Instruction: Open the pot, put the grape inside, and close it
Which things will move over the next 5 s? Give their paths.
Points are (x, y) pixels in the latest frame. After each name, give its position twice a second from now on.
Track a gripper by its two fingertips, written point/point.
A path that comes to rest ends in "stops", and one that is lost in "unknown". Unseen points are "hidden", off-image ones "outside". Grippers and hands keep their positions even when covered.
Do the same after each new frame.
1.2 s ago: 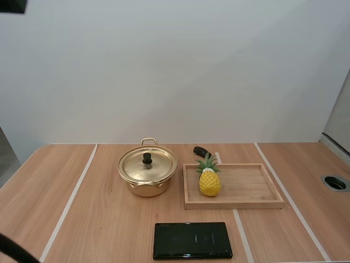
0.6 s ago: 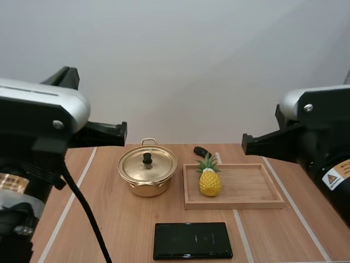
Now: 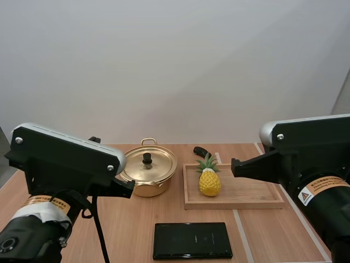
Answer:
robot's left gripper: (96, 141)/(96, 141) (104, 151)/(104, 151) (105, 155)/(105, 155) (112, 182)/(112, 182) (112, 186)/(112, 186) stops
robot's right gripper: (267, 135)/(267, 135) (253, 153)/(253, 153) (246, 174)/(246, 174) (247, 192)/(247, 192) (249, 192)/(249, 192) (253, 192)/(253, 192) (249, 193)/(249, 193) stops

